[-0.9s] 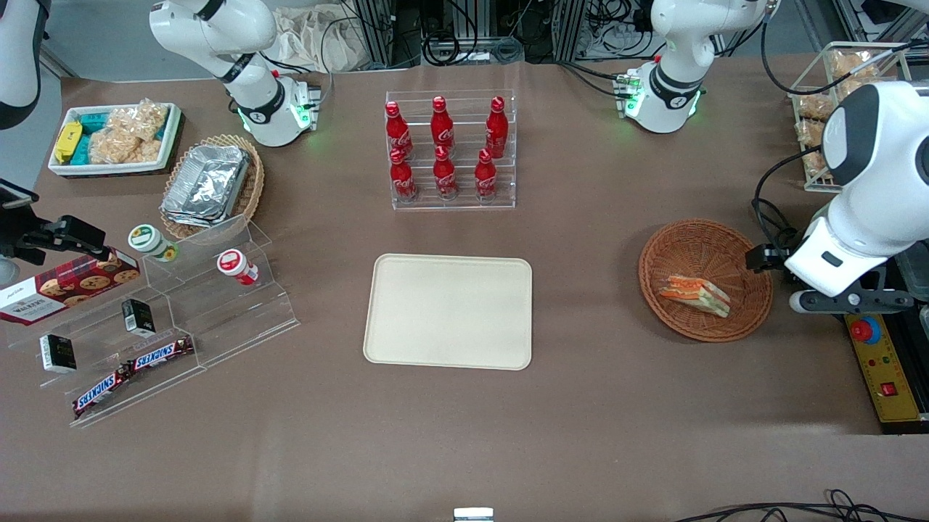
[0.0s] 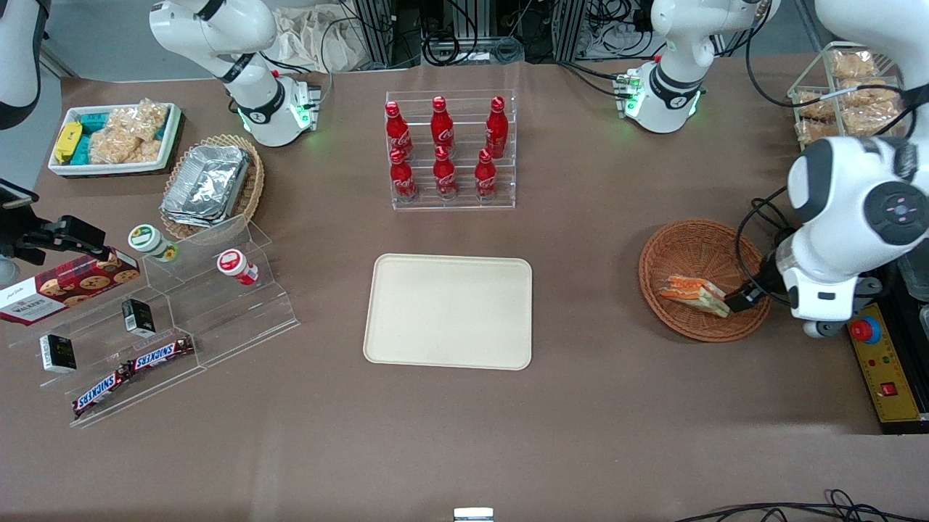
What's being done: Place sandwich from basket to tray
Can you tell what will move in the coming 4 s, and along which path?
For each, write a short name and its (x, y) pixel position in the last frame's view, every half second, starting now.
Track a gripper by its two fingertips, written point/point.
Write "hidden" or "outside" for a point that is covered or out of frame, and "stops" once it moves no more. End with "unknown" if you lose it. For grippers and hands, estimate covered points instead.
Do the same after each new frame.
wrapped triangular sandwich: (695, 294) (695, 294) (695, 294) (695, 294) (692, 288) (715, 281) (651, 295) (586, 314) (526, 334)
gripper: (736, 309)/(769, 279) (730, 306)/(745, 269) (716, 308)/(724, 269) (707, 309)/(714, 271) (696, 298)/(702, 275) (723, 289)/(728, 280) (668, 278)/(677, 276) (536, 302)/(545, 304) (489, 313)/(501, 315)

